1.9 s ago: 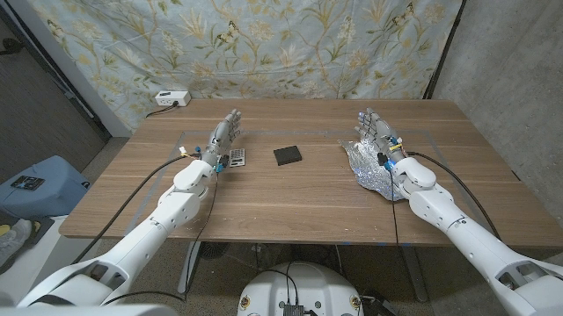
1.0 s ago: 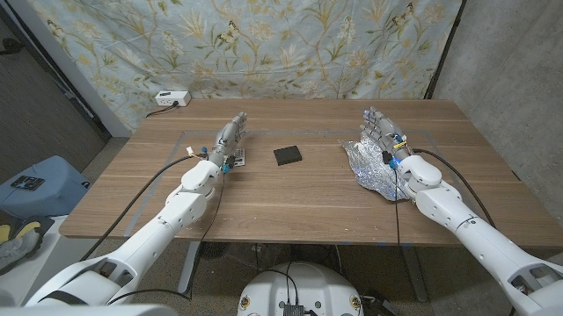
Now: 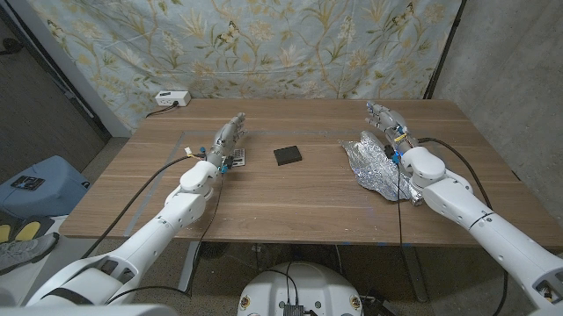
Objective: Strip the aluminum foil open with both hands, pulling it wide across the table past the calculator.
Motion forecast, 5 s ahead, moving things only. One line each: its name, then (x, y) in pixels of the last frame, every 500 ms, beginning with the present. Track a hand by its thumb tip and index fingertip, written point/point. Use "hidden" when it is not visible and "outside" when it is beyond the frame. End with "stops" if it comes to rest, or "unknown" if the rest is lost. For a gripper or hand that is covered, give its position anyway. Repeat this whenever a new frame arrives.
left robot hand: (237, 119)/(242, 112) (233, 119)/(239, 112) (231, 119)/(237, 112) (229, 119)/(236, 112) stops
right robot hand: (367, 115)/(369, 102) (368, 117)/(364, 103) (368, 117)/(363, 104) (365, 114)/(368, 103) (363, 111)/(374, 102) (367, 114)/(378, 105) (371, 119)/(381, 110) (372, 122)/(384, 114) (372, 126)/(386, 119) (375, 131)/(388, 125) (378, 135)/(391, 131)

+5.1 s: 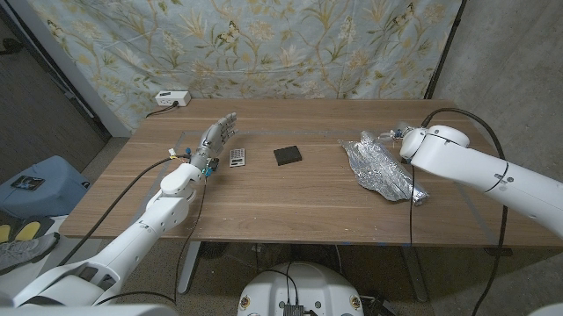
right robot hand: (378, 136)/(391, 133) (377, 140)/(391, 138) (376, 143)/(391, 141) (374, 146)/(389, 144) (372, 149)/(387, 147) (370, 152)/(385, 149) (370, 154)/(385, 151) (369, 157)/(385, 153) (370, 158)/(384, 156) stops

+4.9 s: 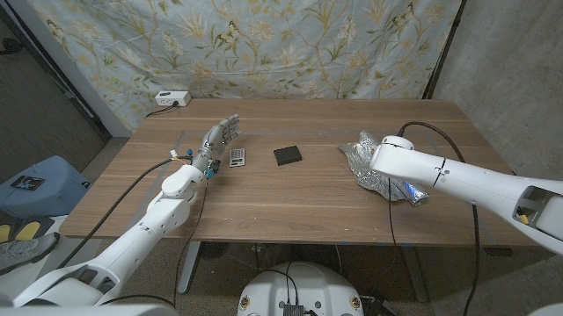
aluminum foil roll with loose sheet: (381, 169) (377, 169) (378, 168) (379, 168) (380, 166) (381, 164) (381, 160) (379, 154) (376, 148) (373, 144) (371, 141)
left robot hand: (228, 120)/(238, 114) (229, 120)/(238, 113) (233, 119)/(242, 112) (237, 118)/(247, 111) (241, 117)/(251, 111) (246, 117)/(256, 111) (250, 115)/(260, 111) (256, 114)/(265, 110) (266, 113)/(276, 110) (278, 113)/(288, 112) (287, 114)/(296, 114)
right robot hand: (372, 160)/(383, 159) (372, 158)/(381, 157) (374, 156)/(382, 156) (375, 154)/(384, 154) (377, 152)/(386, 152) (379, 147)/(387, 148) (380, 142)/(387, 144) (379, 138)/(386, 139) (375, 133)/(382, 134) (372, 130)/(379, 131) (369, 127)/(377, 128)

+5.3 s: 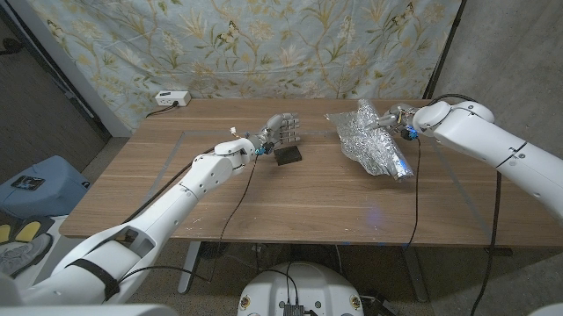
left robot hand: (289, 115)/(298, 115) (299, 114)/(307, 118) (309, 113)/(316, 121) (318, 111)/(325, 125) (325, 115)/(333, 127) (332, 118)/(341, 129) (335, 120)/(343, 130) (338, 119)/(347, 130) stops

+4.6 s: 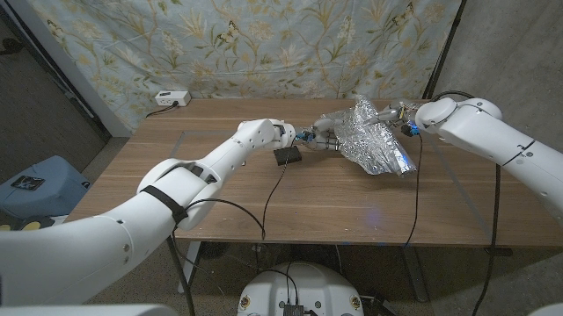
left robot hand: (341, 121)/(347, 128) (339, 122)/(345, 129) (338, 123)/(344, 130) (338, 124)/(343, 130) (337, 124)/(342, 130) (334, 125)/(340, 130) (332, 126)/(339, 131) (331, 127)/(338, 131) stops
right robot hand: (365, 121)/(374, 123) (363, 120)/(372, 122) (363, 120)/(372, 121) (362, 119)/(371, 121) (362, 118)/(371, 119) (364, 117)/(372, 120) (366, 117)/(373, 121) (368, 116)/(375, 123) (371, 114)/(377, 123) stops

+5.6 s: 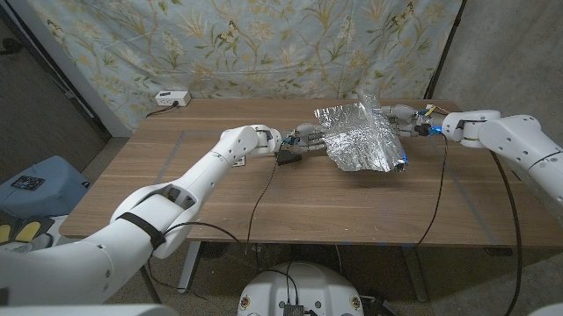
aluminum foil roll with loose sheet: (362, 136) (360, 138) (358, 140) (352, 143) (347, 145) (346, 145) (345, 144) (346, 144) (349, 146) (353, 148) (355, 150)
left robot hand: (325, 127)/(333, 131) (323, 128)/(330, 131) (321, 129)/(328, 132) (318, 130)/(325, 132) (314, 130)/(322, 132) (311, 129)/(319, 132) stops
right robot hand: (376, 110)/(379, 124) (375, 111)/(377, 125) (373, 111)/(375, 125) (370, 117)/(371, 129) (367, 122)/(368, 132) (367, 121)/(367, 133) (368, 119)/(367, 133) (369, 118)/(367, 133) (371, 120)/(370, 135) (373, 122)/(373, 138) (375, 124)/(376, 140)

